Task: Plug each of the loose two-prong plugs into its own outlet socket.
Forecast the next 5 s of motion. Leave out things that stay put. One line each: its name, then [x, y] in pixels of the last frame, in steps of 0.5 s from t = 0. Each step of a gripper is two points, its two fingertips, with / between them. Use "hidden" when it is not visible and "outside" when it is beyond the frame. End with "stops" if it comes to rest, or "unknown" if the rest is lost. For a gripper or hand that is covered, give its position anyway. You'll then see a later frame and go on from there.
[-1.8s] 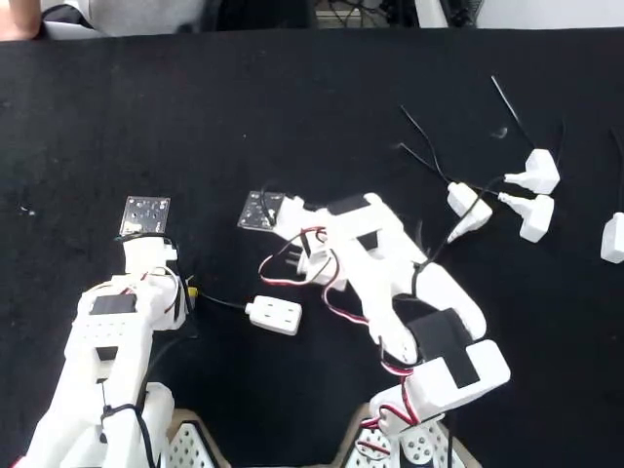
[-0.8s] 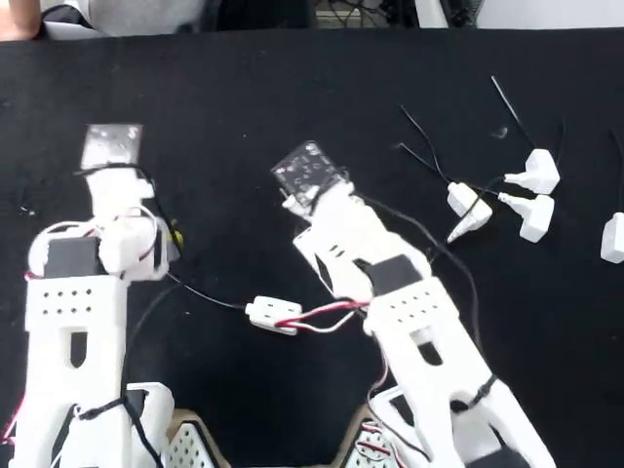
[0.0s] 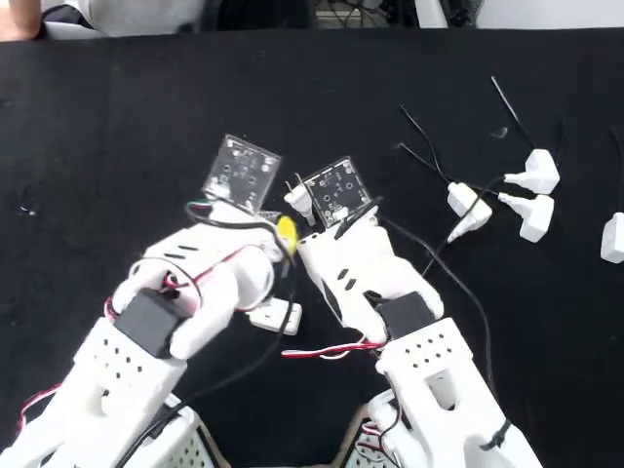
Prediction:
white two-prong plug: [300, 202] [298, 207] [297, 212] [295, 214] [294, 214] [293, 214] [294, 215] [298, 218] [299, 223] [297, 230] hidden
left gripper: [288, 223]/[266, 214] [284, 213]/[265, 206] [281, 203]/[264, 198] [279, 198]/[263, 193] [279, 200]/[261, 194] [279, 203]/[259, 195] [267, 190]/[251, 186] [278, 202]/[265, 196] [255, 207]/[242, 202] [212, 210]/[198, 206] [186, 259]/[172, 257]
right gripper: [312, 203]/[297, 214] [311, 208]/[296, 220] [309, 214]/[295, 226] [308, 218]/[294, 229] [308, 218]/[294, 230] [308, 218]/[294, 230] [308, 218]/[294, 230] [309, 220]/[295, 231] [309, 223]/[296, 235] [310, 227]/[297, 241] [294, 268]/[288, 284]

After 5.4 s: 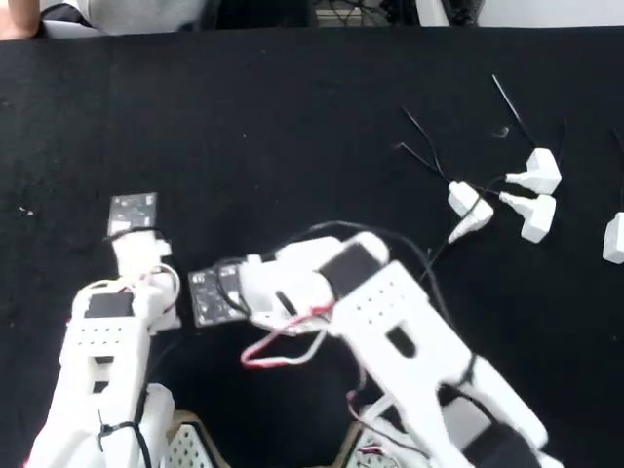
white two-prong plug: hidden [281, 314] [283, 310] [283, 310] [283, 311] [282, 311] [277, 313] [269, 319] [274, 311] [267, 317] [254, 321]
white outlet socket with black cord: [274, 315] [274, 315] [274, 315] [273, 316] [273, 317] [273, 317] [272, 317] [270, 319] [270, 317] [265, 321] [252, 324]
left gripper: [166, 298]/[152, 298] [125, 315]/[112, 317] [115, 318]/[102, 322] [114, 318]/[101, 322] [114, 318]/[101, 322] [114, 318]/[101, 322] [114, 318]/[101, 322] [114, 318]/[101, 322] [114, 318]/[101, 322] [113, 318]/[100, 322] [108, 319]/[96, 324]
right gripper: [282, 301]/[281, 319] [286, 303]/[286, 321] [287, 300]/[289, 319] [287, 300]/[289, 319] [287, 301]/[289, 320] [286, 301]/[288, 320] [283, 304]/[281, 323] [272, 310]/[273, 328] [279, 302]/[277, 321] [272, 308]/[268, 326] [260, 312]/[254, 330]

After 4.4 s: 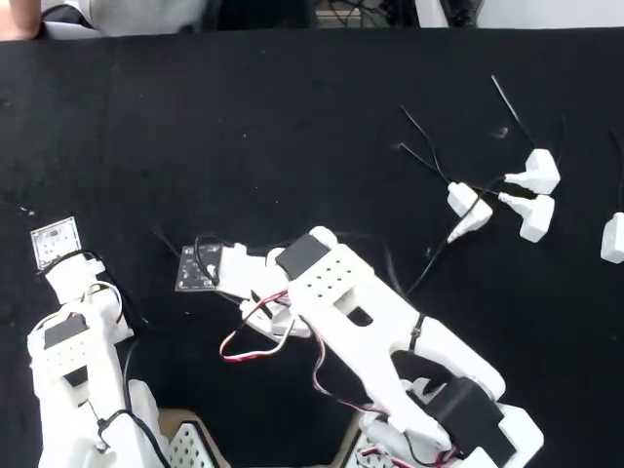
white two-prong plug: [270, 316] [257, 320] [244, 324] hidden hidden hidden hidden [501, 237] hidden [501, 236] [501, 237]
white outlet socket with black cord: [267, 320] [255, 323] [242, 327] hidden hidden hidden hidden [505, 228] hidden [505, 227] [505, 227]
left gripper: [114, 318]/[101, 322] [109, 319]/[97, 323] [104, 320]/[92, 325] [101, 321]/[90, 326] [101, 321]/[90, 326] [101, 317]/[89, 321] [101, 307]/[89, 311] [101, 296]/[88, 300] [116, 272]/[99, 274] [151, 281]/[127, 282] [163, 312]/[150, 310]
right gripper: [275, 307]/[271, 326] [263, 311]/[257, 329] [251, 315]/[243, 333] [316, 278]/[305, 291] [432, 213]/[418, 220] [519, 173]/[499, 173] [560, 170]/[534, 164] [601, 168]/[568, 156] [545, 197]/[495, 194] [440, 267]/[402, 271] [433, 292]/[395, 292]

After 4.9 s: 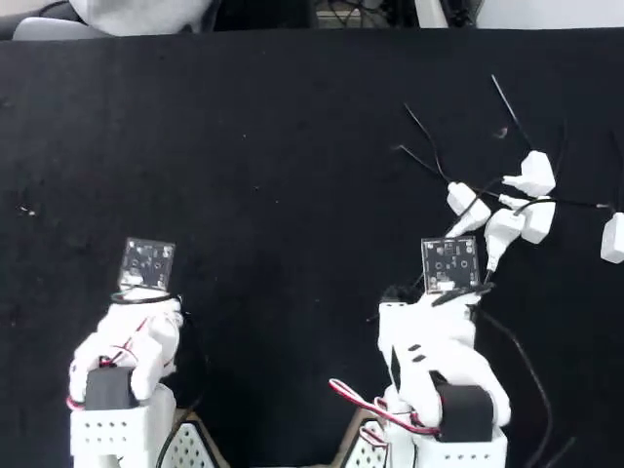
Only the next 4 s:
left gripper: [163, 311]/[149, 309] [165, 315]/[151, 313] [166, 318]/[153, 316] [168, 321]/[155, 319] stops
right gripper: [433, 291]/[394, 291] [431, 299]/[401, 299] [430, 308]/[409, 307] [429, 315]/[414, 314] stops

